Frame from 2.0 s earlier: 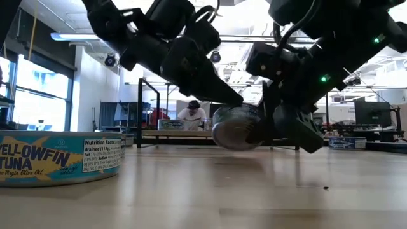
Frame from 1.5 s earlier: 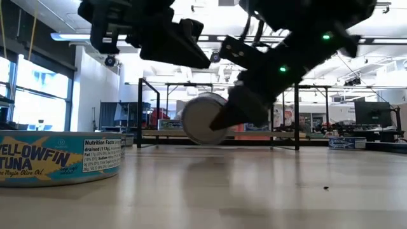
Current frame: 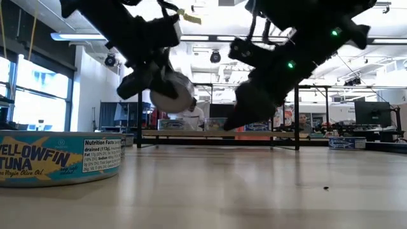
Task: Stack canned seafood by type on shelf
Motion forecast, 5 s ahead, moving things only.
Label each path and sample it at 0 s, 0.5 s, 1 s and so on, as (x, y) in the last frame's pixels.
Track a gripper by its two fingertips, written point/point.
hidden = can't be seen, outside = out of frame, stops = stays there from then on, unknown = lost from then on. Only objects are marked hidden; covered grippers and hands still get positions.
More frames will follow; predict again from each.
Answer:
green-label seafood can: (172, 93) (168, 106) (169, 115) (169, 117) (169, 118) (169, 120) (169, 123) stops
robot's left gripper: (178, 86)/(176, 93) (171, 102)/(170, 110) (173, 109)/(170, 120) (170, 111)/(167, 124) (169, 111)/(166, 123) (169, 109)/(168, 120) (169, 108)/(167, 119) (176, 90)/(180, 98) (188, 89)/(190, 94) (183, 78)/(187, 84) (184, 78)/(187, 85)
robot's right gripper: (225, 129)/(234, 119) (238, 130)/(247, 119) (239, 131)/(248, 119) (239, 131)/(248, 119) (239, 131)/(247, 119) (238, 131)/(247, 120) (238, 131)/(247, 120) (288, 88)/(291, 76) (381, 95)/(363, 93) outside outside

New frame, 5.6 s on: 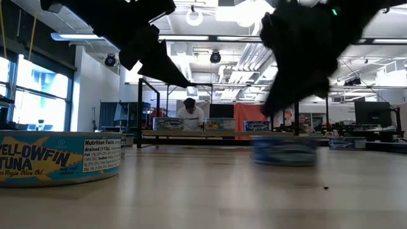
blue albacore tuna can: (284, 151) (247, 149) (242, 149) (236, 141) (230, 133) (231, 128) (245, 119) (262, 86) (261, 115) (259, 125) (259, 125)
robot's left gripper: (183, 78)/(187, 85) (214, 105)/(199, 110) (216, 146)/(213, 148) (220, 123)/(220, 123) (226, 97)/(226, 97) (226, 97)/(226, 97) (210, 111)/(210, 111) (184, 79)/(184, 79) (181, 77)/(181, 77) stops
robot's right gripper: (263, 112)/(266, 115) (283, 75)/(284, 78) (289, 110)/(287, 108) (290, 158)/(282, 140) (281, 125)/(280, 108) (243, 143)/(242, 125) (281, 129)/(279, 123) (265, 91)/(267, 86) (267, 117)/(267, 111) (273, 125)/(271, 111) (272, 121)/(274, 111)

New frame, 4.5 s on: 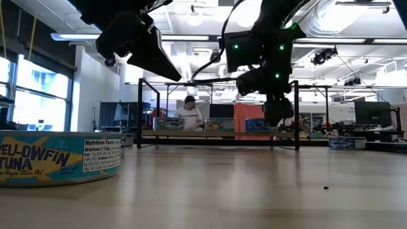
teal yellowfin tuna can: (117, 140) (117, 140) (117, 140) (117, 140) (117, 140) (117, 140) (117, 140) (113, 142) (127, 144) (165, 145) (203, 146)
robot's left gripper: (180, 79)/(180, 79) (179, 79)/(179, 79) (174, 85)/(174, 85) (139, 101)/(139, 101) (103, 81)/(103, 81) (81, 119)/(81, 119) (80, 130)/(80, 130) (75, 138)/(75, 138) (140, 132)/(140, 132) (214, 120)/(214, 120) (192, 141)/(192, 141)
robot's right gripper: (273, 125)/(271, 111) (272, 121)/(274, 111) (263, 104)/(266, 96) (263, 134)/(266, 126) (260, 138)/(267, 134) (253, 134)/(261, 128) (248, 132)/(256, 127) (249, 132)/(257, 128) (246, 129)/(254, 125) (242, 129)/(250, 127) (240, 145)/(249, 144)

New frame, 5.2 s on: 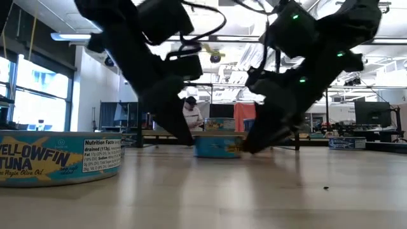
teal yellowfin tuna can: (218, 146) (229, 146) (231, 146) (235, 143) (238, 138) (240, 133) (235, 118) (216, 81) (218, 98) (219, 110) (219, 113)
robot's left gripper: (192, 144)/(192, 144) (185, 127)/(185, 127) (225, 135)/(222, 142) (229, 142)/(228, 143) (241, 119)/(241, 119) (249, 108)/(249, 108) (203, 92)/(203, 92) (131, 102)/(131, 102) (121, 106)/(121, 106) (123, 104)/(123, 104) (124, 103)/(124, 103)
robot's right gripper: (244, 152)/(251, 154) (287, 165)/(280, 161) (295, 162)/(289, 155) (267, 131)/(257, 118) (267, 128)/(253, 106) (253, 137)/(250, 119) (240, 118)/(239, 110) (217, 79)/(216, 73) (217, 108)/(217, 103) (217, 109)/(216, 99) (205, 80)/(209, 77)

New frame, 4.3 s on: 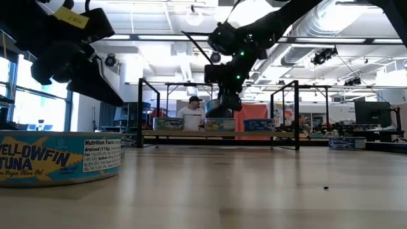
blue albacore tuna can: (122, 139) (122, 139) (122, 139) (122, 139) (122, 139) (122, 139) (123, 140) (123, 140) (119, 141) (115, 142) (138, 144)
robot's left gripper: (123, 104)/(123, 104) (123, 104)/(123, 104) (126, 99)/(126, 99) (113, 79)/(113, 79) (105, 112)/(112, 113) (114, 120)/(119, 120) (118, 132)/(120, 132) (121, 139)/(121, 139) (104, 142)/(104, 142) (95, 141)/(95, 141) (118, 142)/(118, 142)
robot's right gripper: (217, 112)/(217, 105) (215, 100)/(217, 90) (222, 92)/(218, 93) (278, 95)/(274, 91) (318, 68)/(320, 63) (299, 58)/(307, 51) (295, 63)/(303, 55) (294, 62)/(302, 55) stops

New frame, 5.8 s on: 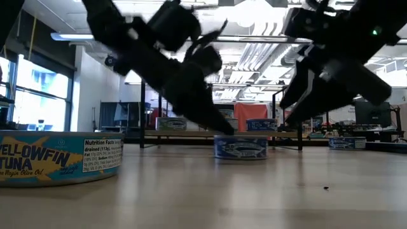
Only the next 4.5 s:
blue albacore tuna can: (240, 148) (243, 147) (239, 146) (242, 141) (250, 135) (250, 124) (258, 80) (259, 92) (260, 104) (261, 111)
robot's left gripper: (232, 134)/(232, 134) (233, 124)/(229, 128) (227, 138)/(226, 139) (244, 120)/(244, 120) (248, 115)/(248, 115) (216, 92)/(216, 92) (185, 88)/(185, 88) (136, 80)/(136, 80) (134, 73)/(134, 73) (135, 73)/(135, 73)
robot's right gripper: (288, 121)/(282, 106) (286, 139)/(285, 130) (269, 138)/(257, 118) (266, 140)/(252, 112) (258, 145)/(252, 123) (261, 126)/(259, 118) (260, 79)/(260, 74) (257, 103)/(256, 99) (262, 113)/(260, 107) (259, 105)/(260, 95)

